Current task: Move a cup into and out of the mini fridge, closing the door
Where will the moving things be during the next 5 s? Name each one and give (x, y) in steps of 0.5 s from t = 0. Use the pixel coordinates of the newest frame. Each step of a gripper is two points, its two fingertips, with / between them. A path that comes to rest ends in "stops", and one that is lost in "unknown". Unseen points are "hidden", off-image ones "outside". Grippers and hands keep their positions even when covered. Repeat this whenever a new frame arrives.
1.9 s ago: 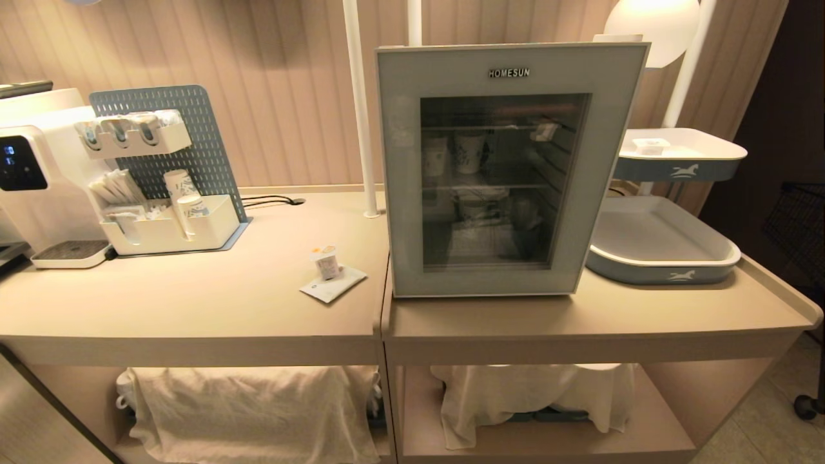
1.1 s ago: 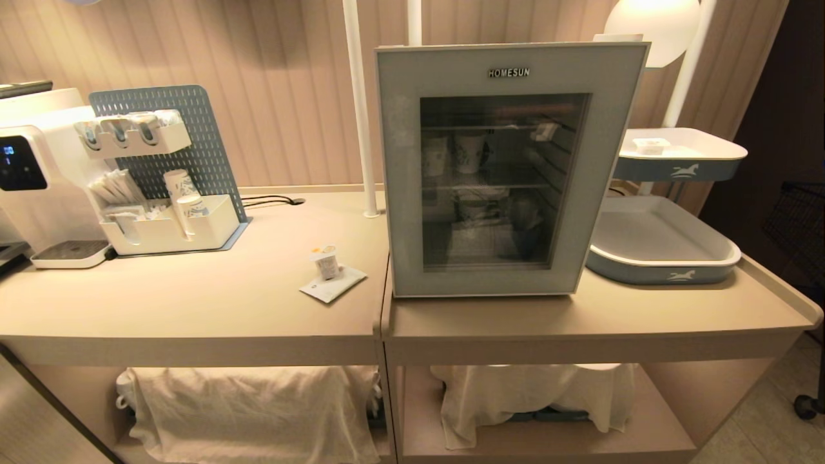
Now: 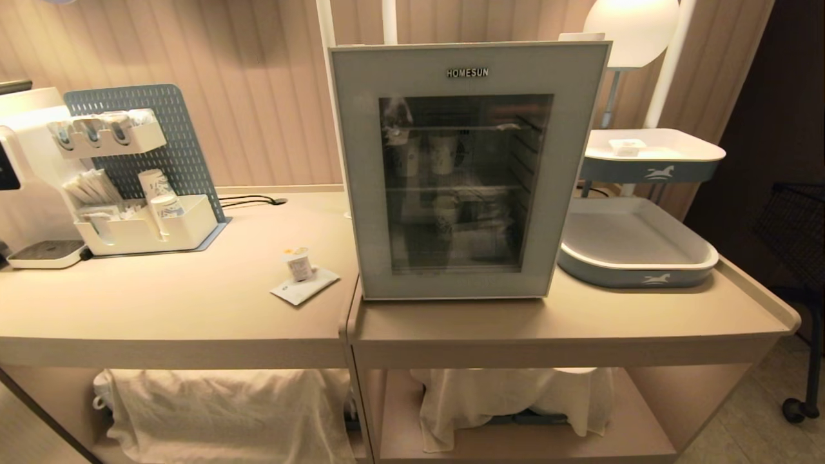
mini fridge glass door: (462, 180) (466, 185) (470, 189) (473, 192) stops
small white yogurt cup: (298, 264) (297, 270) (296, 276) stops
robot's left gripper: outside outside outside outside (60, 158)/(87, 144) (280, 208)/(299, 201) (306, 195)/(322, 206) (338, 206)/(354, 216) (355, 210)/(372, 220) (361, 219)/(377, 229) (360, 232)/(376, 244)

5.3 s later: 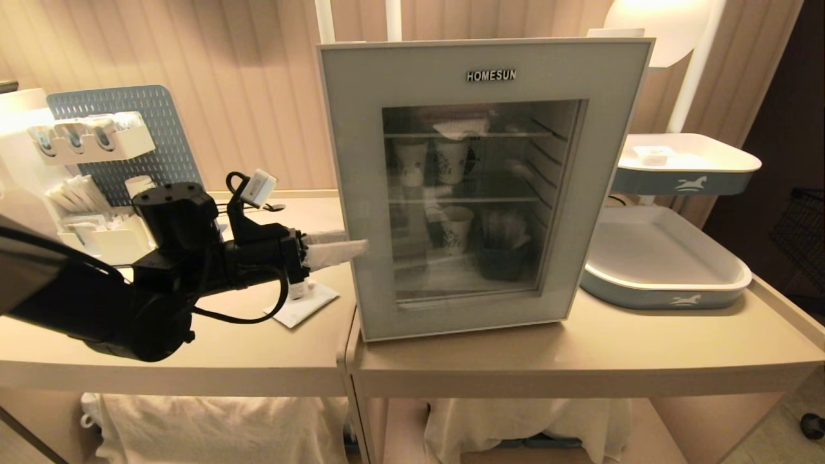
mini fridge glass door: (474, 198) (480, 208) (482, 210) (484, 210) (490, 213) (552, 231) (647, 256) (711, 261) (718, 255) stops
robot's left gripper: (358, 232)/(374, 245) (341, 247)/(355, 266) (308, 255)/(319, 258) (347, 260)/(348, 260) (382, 267)/(383, 267) (402, 291)/(403, 291) (421, 309)/(423, 310) (303, 233)/(304, 232) outside stops

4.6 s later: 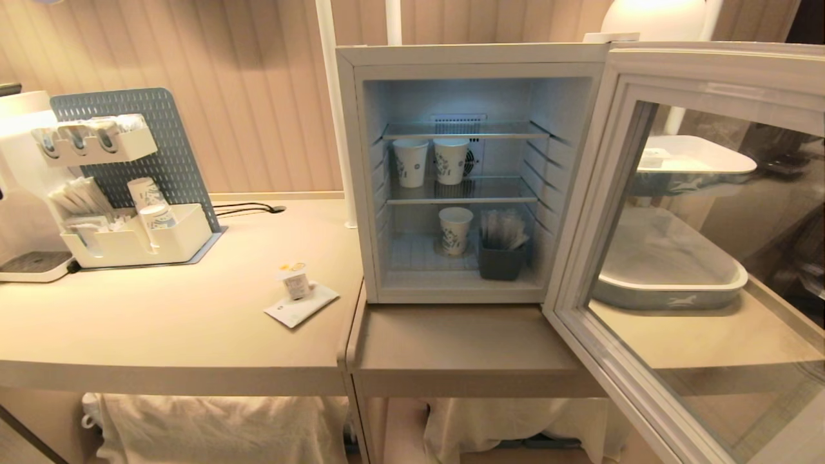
mini fridge glass door: (718, 255) (718, 255) (718, 255) (686, 231) (666, 213) (698, 212) (738, 211) (768, 205) (782, 202) (791, 213) (799, 236)
small white yogurt cup: (295, 281) (295, 281) (295, 281) (303, 262) (311, 248) (339, 245) (376, 244) (415, 244) (455, 242) (479, 245) (498, 255)

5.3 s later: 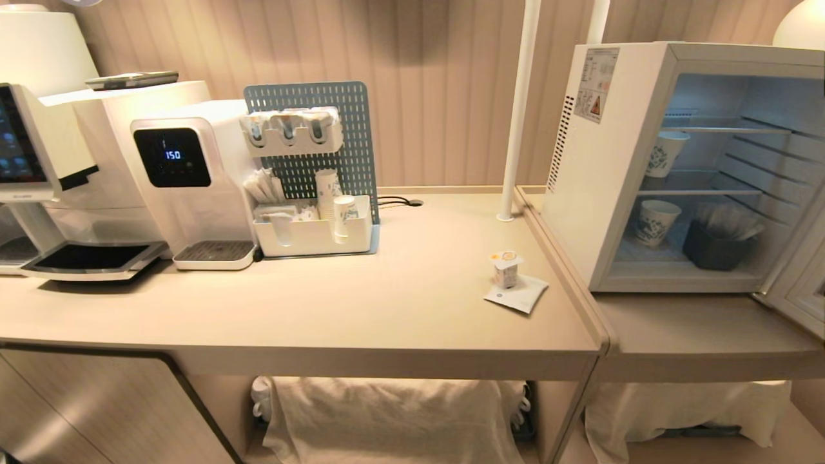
mini fridge glass door: (804, 264) (810, 297) (811, 299) (811, 299) (811, 299) (811, 299) hidden (815, 305) (815, 305) hidden hidden
small white yogurt cup: (505, 269) (513, 284) stops
robot's right gripper: outside outside outside outside outside (742, 335)/(743, 335) (575, 316)/(578, 315) (524, 280)/(552, 277) (514, 299)/(552, 294) (507, 297)/(549, 292) (497, 290)/(539, 285)

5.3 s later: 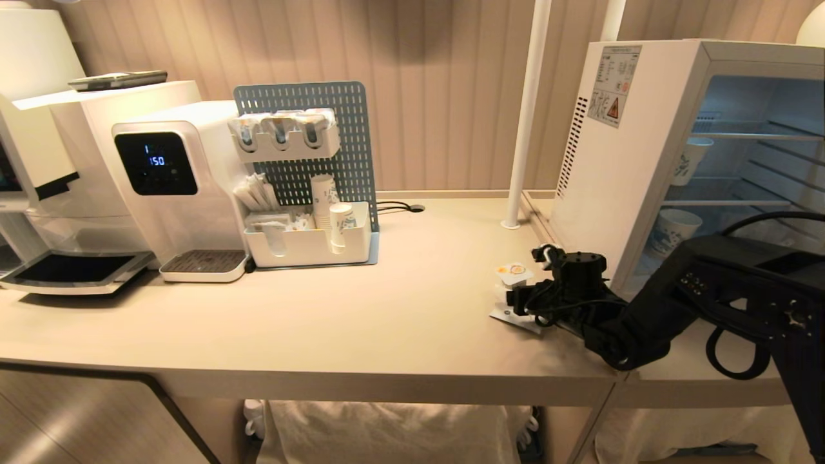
mini fridge glass door: hidden hidden hidden hidden (813, 302) (811, 299) (811, 299) (811, 299) (811, 299) (811, 299) (804, 283)
small white yogurt cup: (513, 285) (512, 284) (516, 282) (527, 277) (583, 242) (740, 224) hidden hidden hidden hidden hidden
robot's right gripper: (495, 290)/(537, 286) (490, 284)/(532, 280) (499, 282)/(524, 279) (510, 280)/(525, 278) (561, 243)/(581, 243) (814, 222)/outside outside stops

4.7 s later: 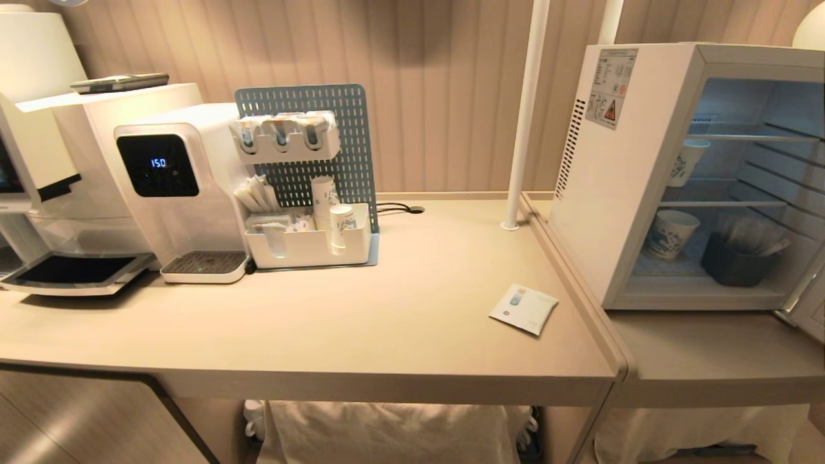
mini fridge glass door: (811, 299) (801, 275) (793, 260) (795, 262) (792, 256) (782, 243) (775, 238) (776, 247) (781, 263) (786, 280) (786, 281)

